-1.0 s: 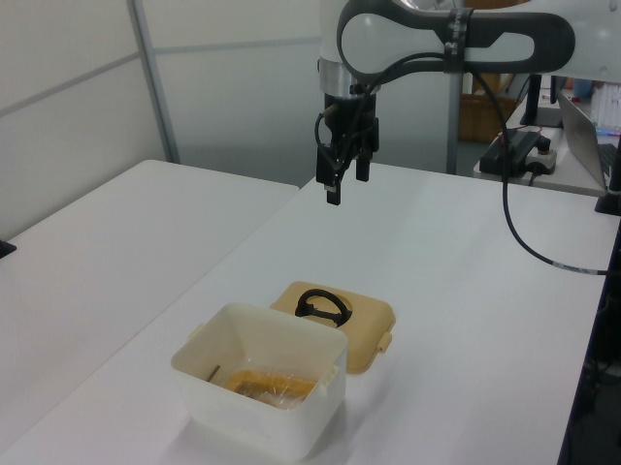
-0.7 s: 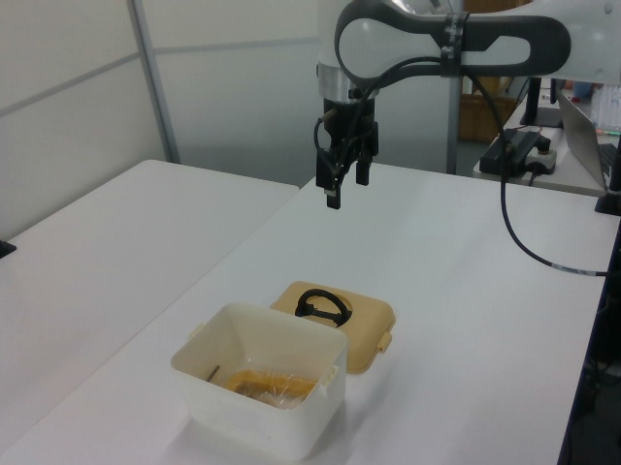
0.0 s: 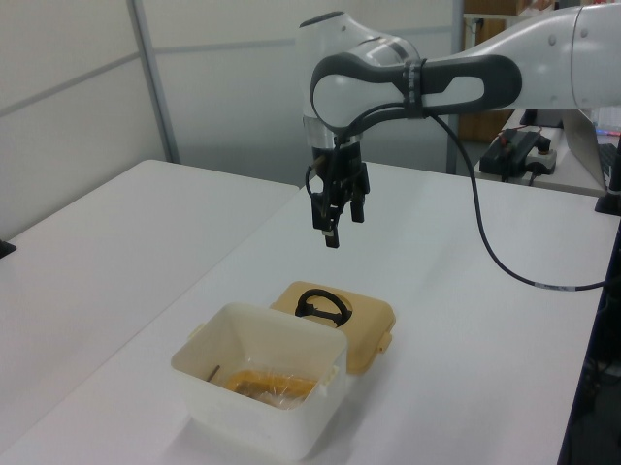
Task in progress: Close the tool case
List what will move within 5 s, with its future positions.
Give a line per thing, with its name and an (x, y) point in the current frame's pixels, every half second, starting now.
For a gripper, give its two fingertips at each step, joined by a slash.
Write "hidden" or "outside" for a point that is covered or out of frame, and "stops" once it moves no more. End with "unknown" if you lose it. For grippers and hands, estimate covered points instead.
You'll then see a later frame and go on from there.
tan lid with black handle: (327, 327) (327, 327) (327, 327) (327, 327) (322, 324) (332, 247) (326, 246) (288, 280) (271, 321) (264, 339) (262, 357)
gripper: (358, 223)/(334, 247) (343, 257)/(321, 282) (334, 281)/(317, 302) (325, 297)/(320, 304) (320, 295)/(318, 298) (335, 218)/(333, 221) (329, 213)/(326, 216) (292, 244)/(288, 247) (273, 280)/(269, 283) (264, 298)/(260, 301) (260, 317)/(256, 320)

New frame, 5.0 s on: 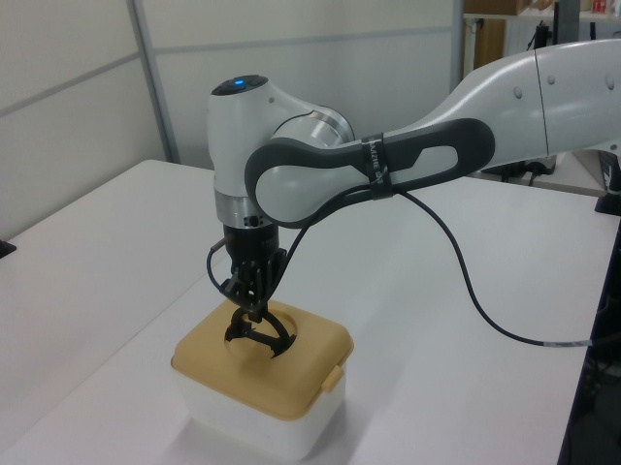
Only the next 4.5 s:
gripper: (260, 317)/(256, 320) (257, 314)/(250, 320) (262, 297)/(241, 316) (271, 258)/(235, 284) (344, 188)/(316, 212) (380, 160)/(353, 181) (396, 155)/(368, 175) (400, 154)/(370, 172) stops

